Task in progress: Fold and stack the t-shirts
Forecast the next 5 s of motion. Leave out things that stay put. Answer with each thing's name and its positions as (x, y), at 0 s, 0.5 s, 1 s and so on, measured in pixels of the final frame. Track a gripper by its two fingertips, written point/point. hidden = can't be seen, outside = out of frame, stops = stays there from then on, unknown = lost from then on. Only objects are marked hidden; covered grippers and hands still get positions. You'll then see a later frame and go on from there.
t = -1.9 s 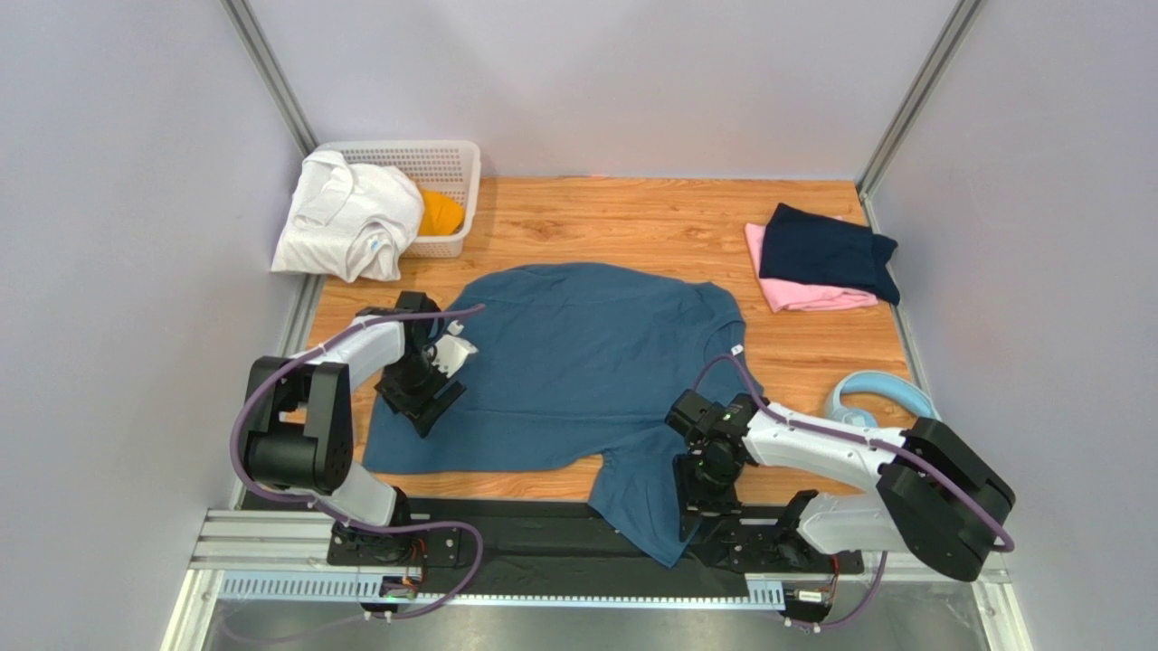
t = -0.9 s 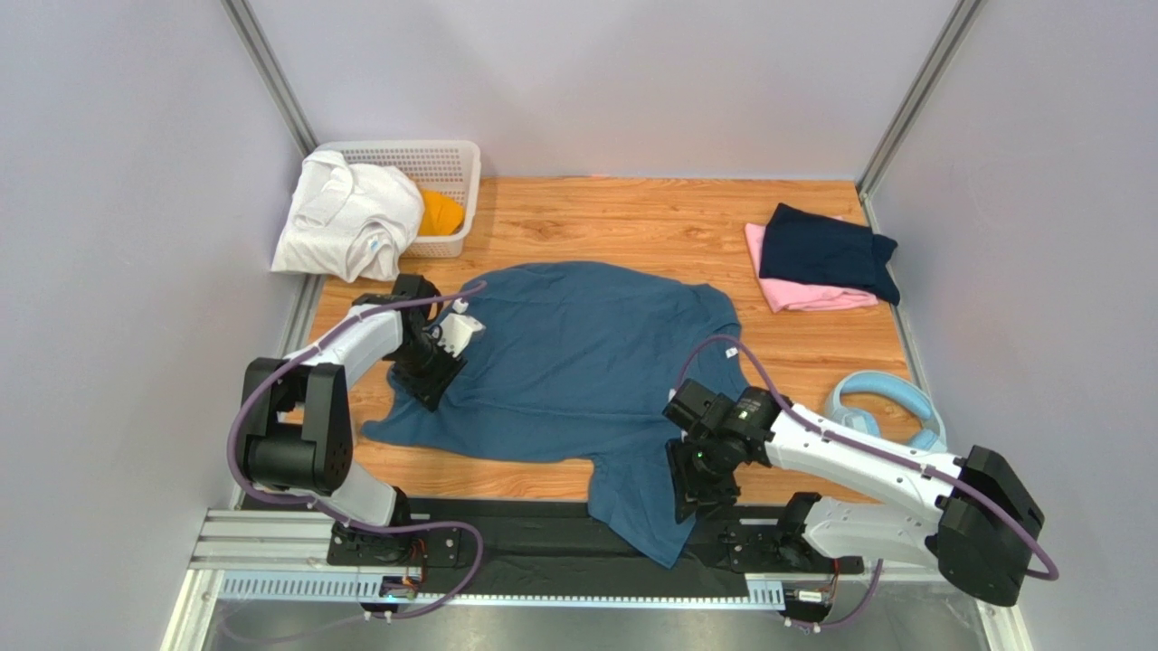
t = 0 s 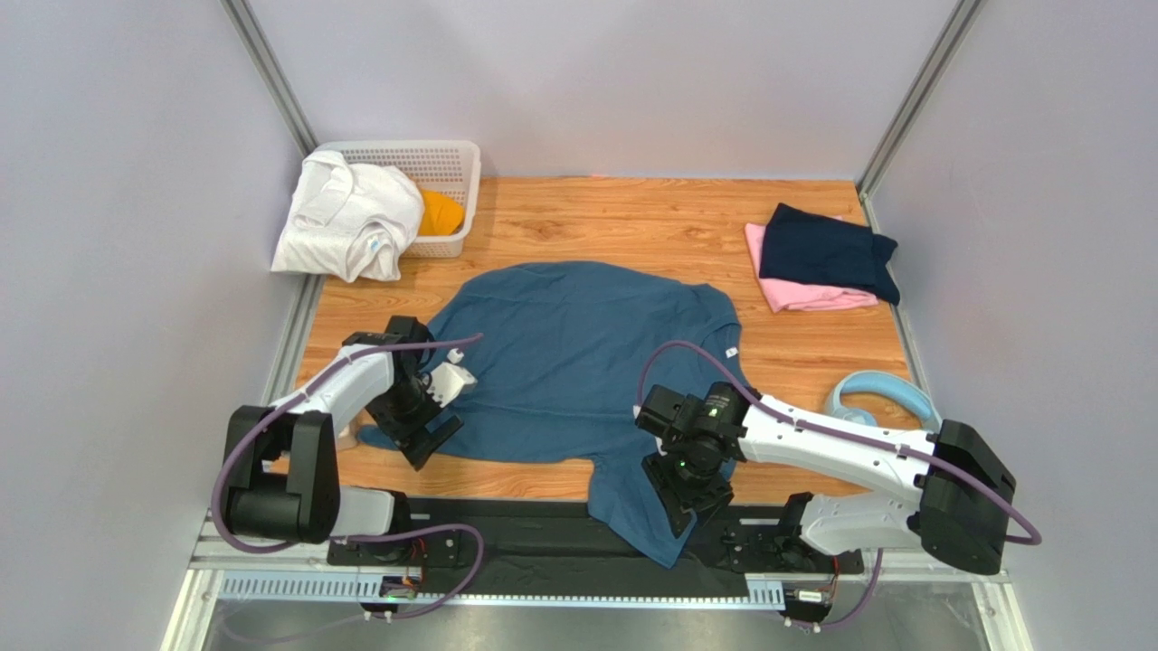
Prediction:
robot's left gripper: (390, 434)/(419, 467) (386, 425)/(416, 454) (393, 421)/(423, 449) (397, 418)/(426, 446) (397, 418)/(426, 446) (399, 423)/(422, 446) (393, 429)/(420, 460) (396, 434)/(400, 438) (406, 423)/(406, 423) (404, 445)/(404, 445) (417, 379)/(417, 379)
robot's right gripper: (677, 535)/(699, 525) (668, 547)/(689, 528) (652, 559)/(667, 535) (649, 566)/(666, 543) (647, 571)/(657, 555) (653, 550)/(653, 550) (656, 538)/(656, 538) (660, 520)/(660, 520) (679, 520)/(679, 520) (667, 504)/(667, 504) (691, 400)/(691, 400)

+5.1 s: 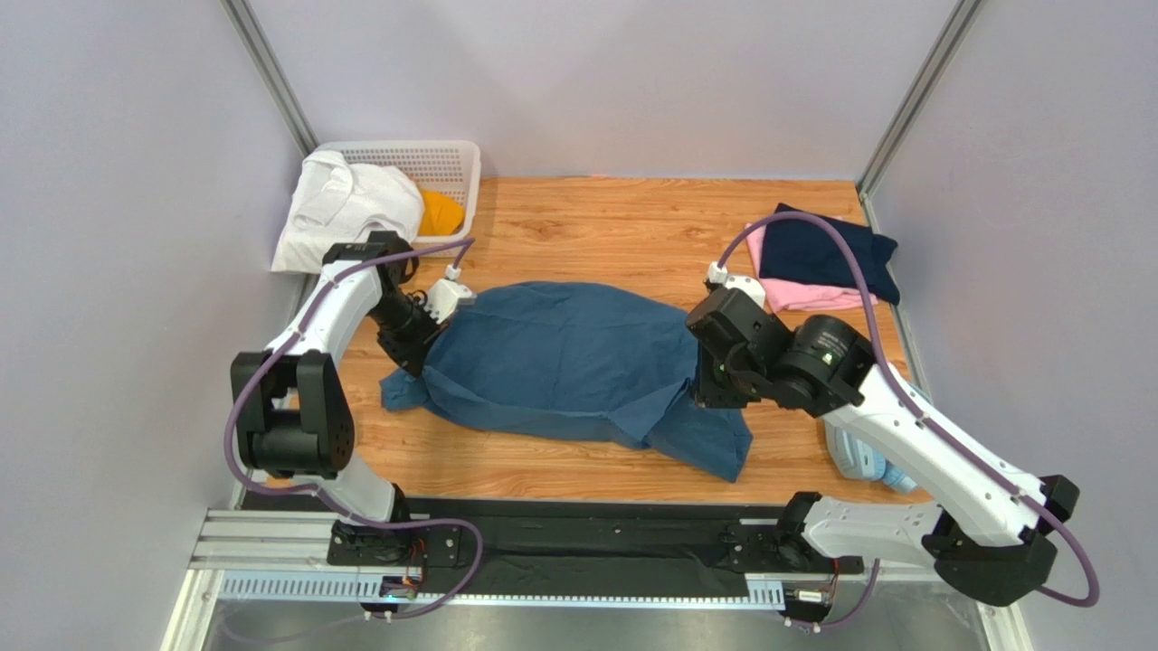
robot's left gripper: (418, 375)/(418, 375) (405, 333)/(425, 355) (429, 325)/(455, 366) (473, 358)/(496, 388) (480, 358)/(503, 389) (475, 365)/(497, 398) stops
robot's right gripper: (698, 392)/(698, 392) (711, 375)/(734, 375) (677, 345)/(722, 350) (630, 411)/(662, 414) (620, 411)/(645, 413) (621, 348)/(642, 351) (633, 292)/(666, 295) (651, 403)/(674, 406) (636, 387)/(655, 389) (612, 312)/(632, 314) (636, 335)/(665, 339)

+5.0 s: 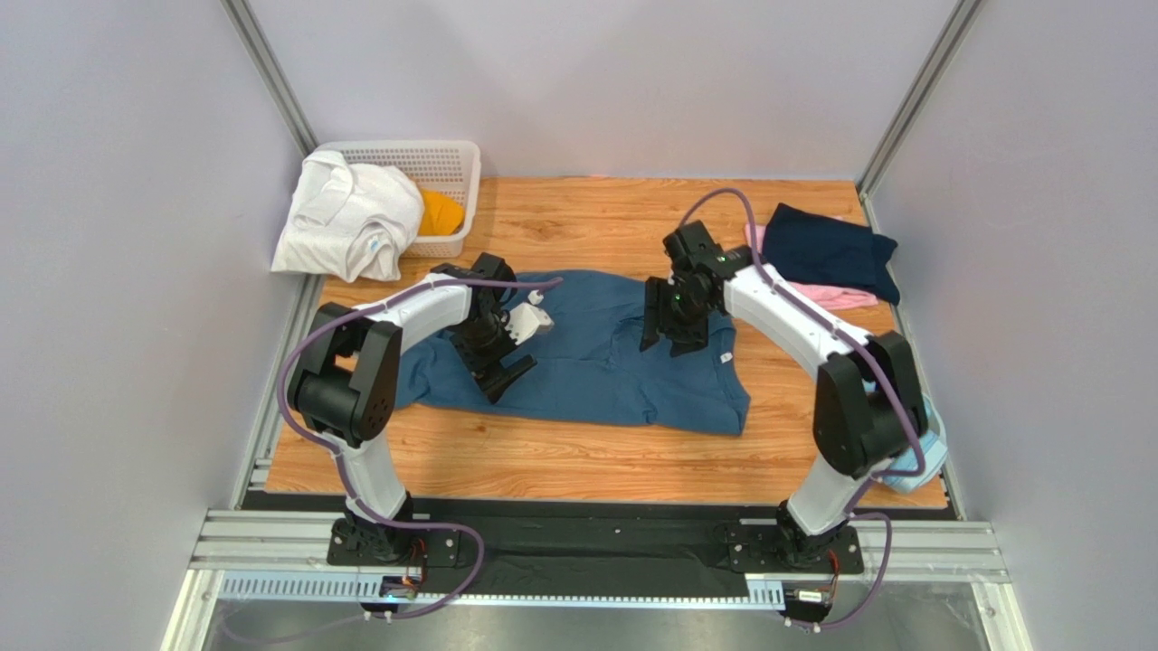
robot's left gripper: (475, 367)/(496, 401) (475, 363)/(497, 397) (482, 364)/(503, 398) (517, 359)/(532, 385) (444, 308)/(479, 329) (437, 312)/(472, 329) (473, 319)/(473, 319) (471, 305)/(471, 305) (472, 375)/(472, 375) (458, 335)/(458, 335) (431, 319)/(466, 349)
robot's right gripper: (642, 348)/(670, 352) (658, 404)/(680, 410) (699, 412)/(718, 419) (712, 387)/(732, 394) (657, 281)/(677, 286) (675, 272)/(695, 278) (669, 297)/(686, 303) (652, 322)/(671, 325) (660, 315)/(679, 318) (647, 336)/(669, 340) (635, 419)/(655, 422)

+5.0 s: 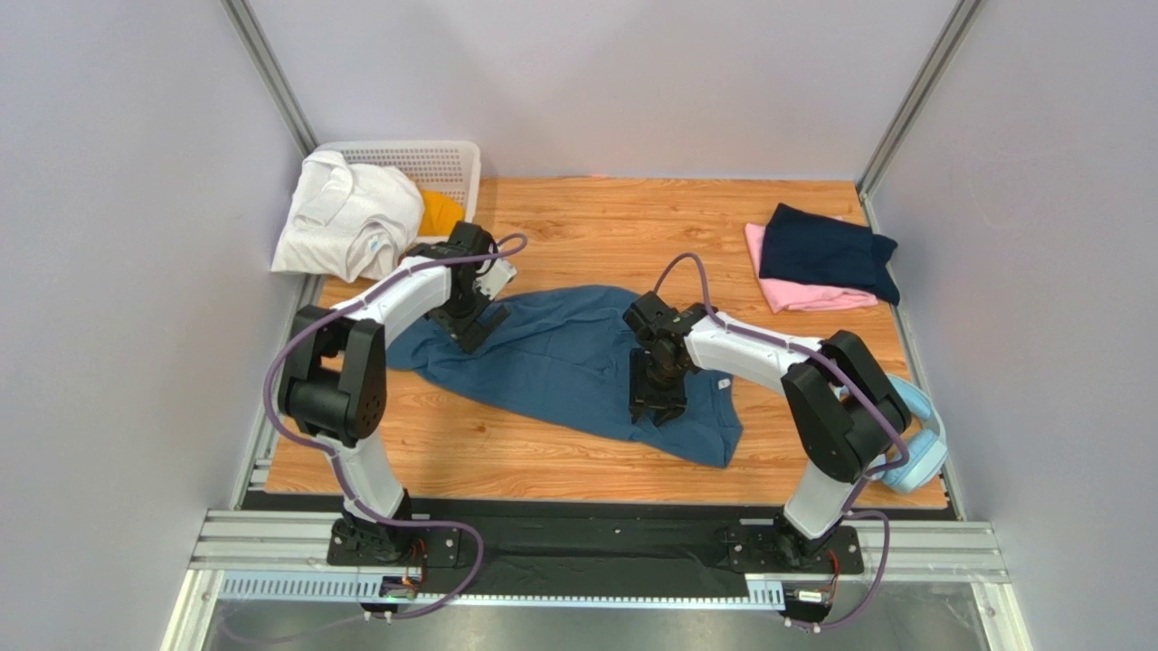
teal blue t-shirt: (579, 367) (586, 371) (608, 385) (604, 385) (604, 385) (604, 385) (604, 385) (604, 388) (604, 389) (608, 395) (610, 402)
robot's left gripper: (431, 319)/(466, 349) (438, 328)/(471, 358) (428, 343)/(461, 369) (428, 352)/(462, 381) (438, 363)/(471, 388) (474, 375)/(499, 405) (485, 384)/(508, 413) (491, 391)/(511, 426) (488, 390)/(508, 425) (437, 281)/(474, 306) (472, 317)/(505, 337)
robot's right gripper: (635, 419)/(655, 422) (653, 431)/(672, 433) (701, 413)/(721, 416) (547, 334)/(568, 337) (517, 334)/(549, 328) (570, 289)/(601, 290) (520, 286)/(548, 289) (508, 311)/(534, 315) (529, 343)/(529, 343) (532, 328)/(532, 328) (535, 376)/(535, 376)

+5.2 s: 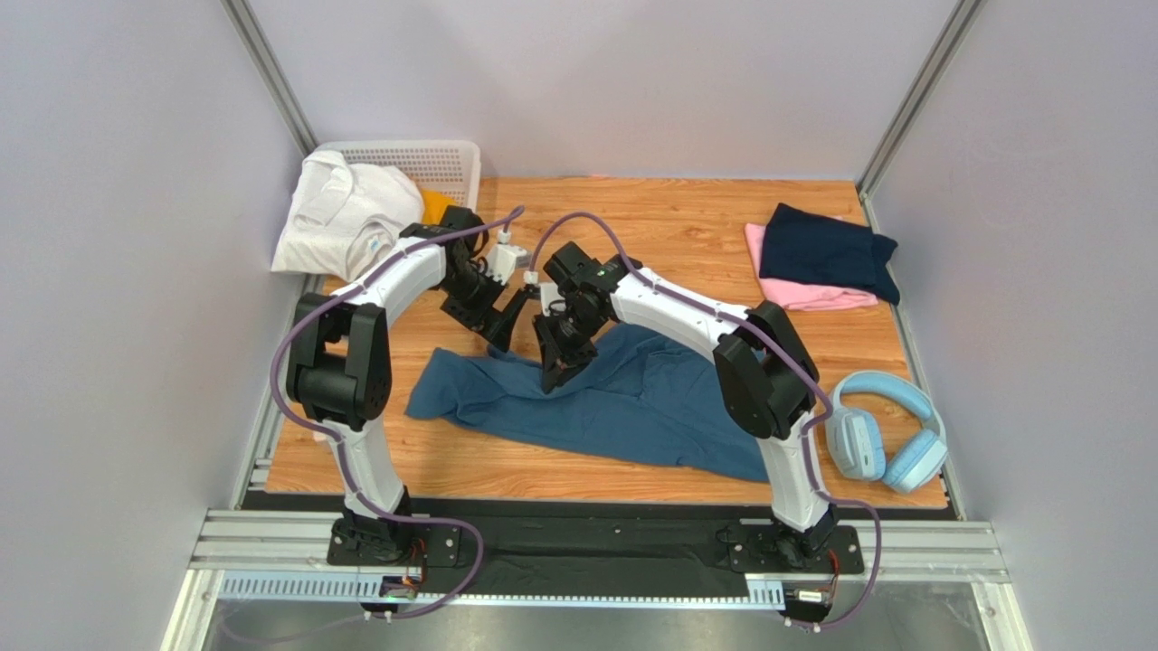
robot's left gripper: (475, 328)/(507, 348) (482, 325)/(514, 348) (485, 338)/(516, 363) (474, 363)/(506, 388) (457, 374)/(490, 400) (442, 312)/(480, 325) (470, 346)/(505, 357) (469, 372)/(498, 379) (479, 374)/(495, 377) (483, 381)/(492, 383) (489, 370)/(489, 370)
robot's right gripper: (546, 391)/(549, 390) (550, 415)/(564, 411) (585, 390)/(598, 390) (543, 355)/(554, 355) (518, 397)/(527, 396) (531, 441)/(540, 439) (535, 446)/(543, 444) (535, 446)/(544, 444) (535, 446)/(543, 444) (536, 446)/(543, 444) (547, 430)/(556, 429)

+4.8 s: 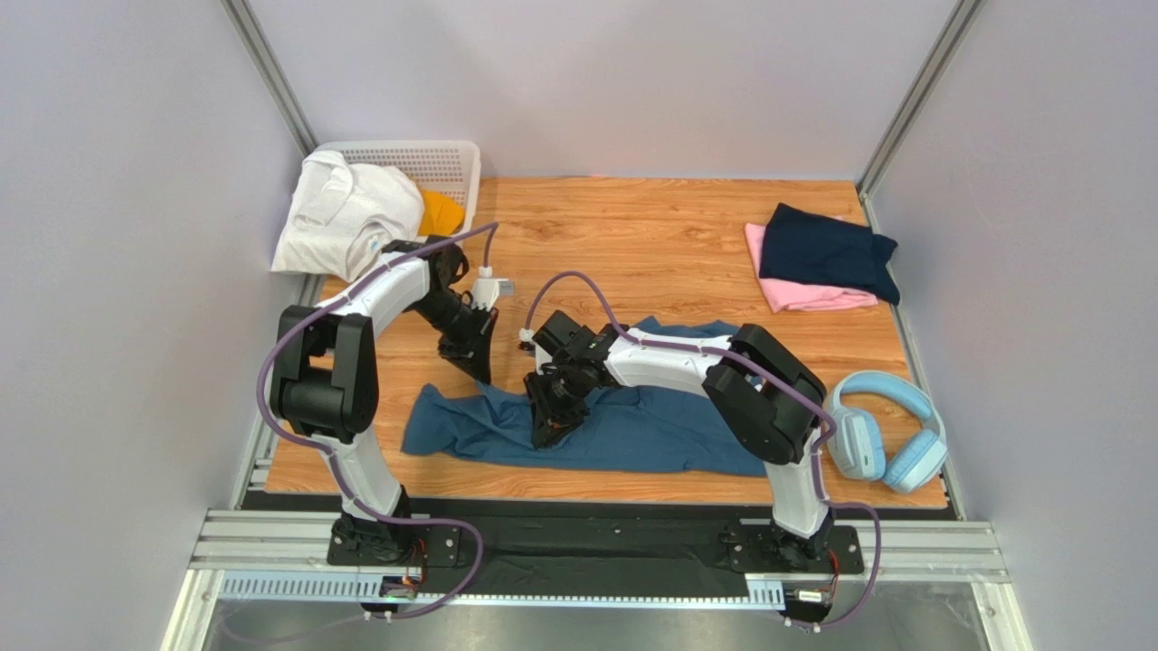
teal blue t-shirt: (612, 411) (596, 400) (592, 400) (587, 397) (581, 393) stops
robot's left gripper: (489, 383)/(489, 383) (477, 302)/(477, 302) (440, 298)/(440, 298) (412, 298)/(412, 298) (411, 297)/(411, 297) (413, 300)/(413, 300) (415, 302)/(415, 302) (415, 306)/(415, 306) (417, 308)/(417, 308) (417, 309)/(417, 309) (411, 281)/(411, 281)
robot's right gripper: (536, 445)/(543, 444) (600, 343)/(615, 346) (670, 307)/(688, 314) (692, 334)/(712, 342) (702, 328)/(719, 338) (688, 317)/(701, 327) (691, 285)/(706, 293) (677, 302)/(689, 309) (683, 322)/(689, 326) (688, 324)/(688, 324) (715, 273)/(715, 273)

